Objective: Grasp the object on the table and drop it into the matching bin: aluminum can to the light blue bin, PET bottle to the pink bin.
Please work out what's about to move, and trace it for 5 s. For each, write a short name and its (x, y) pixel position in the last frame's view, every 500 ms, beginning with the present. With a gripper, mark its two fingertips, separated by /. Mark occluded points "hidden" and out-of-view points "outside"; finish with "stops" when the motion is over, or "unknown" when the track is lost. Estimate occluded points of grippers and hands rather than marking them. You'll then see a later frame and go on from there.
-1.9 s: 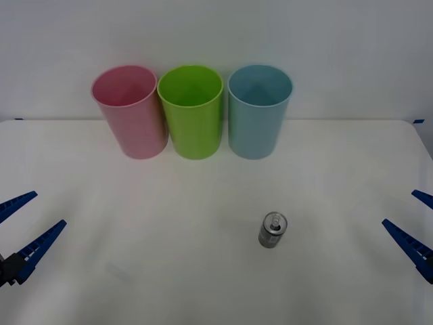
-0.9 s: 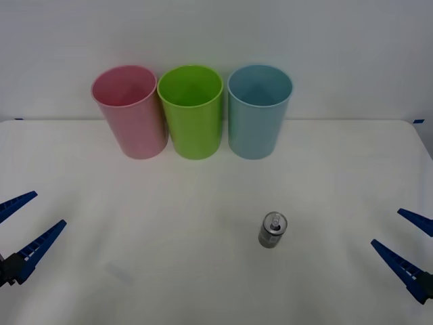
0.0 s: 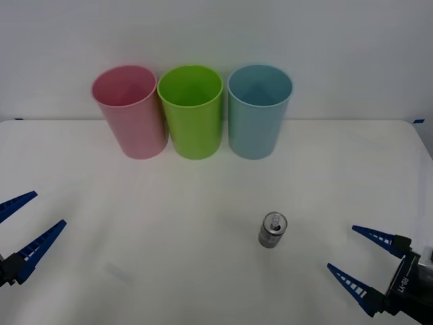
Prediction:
black and silver aluminum can: (273, 230) (273, 230) (273, 230) (273, 230) (273, 229) (272, 229) (272, 229) (281, 220) (293, 209) (305, 195) (315, 151)
robot's right gripper: (332, 263)/(355, 229) (305, 262)/(326, 228) (286, 257)/(307, 224) (267, 251)/(289, 220) (254, 245)/(276, 214) (248, 241)/(271, 211) (253, 234)/(266, 217) (260, 223)/(261, 221) (274, 212)/(275, 210) (290, 188)/(292, 186) (301, 146)/(303, 145)

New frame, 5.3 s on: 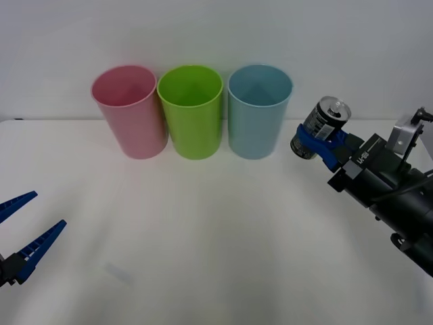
black and silver aluminum can: (321, 127) (305, 85) (287, 63) (274, 54) (266, 52) hidden hidden hidden hidden hidden hidden
robot's right gripper: (303, 118)/(305, 117) (289, 76)/(291, 75) (273, 54)/(276, 53) (263, 46)/(265, 46) (256, 45)/(258, 45) (243, 48)/(271, 43) (246, 50)/(284, 43) (259, 65)/(295, 55) (279, 97)/(315, 81) (306, 146)/(339, 121) (333, 191)/(365, 155)

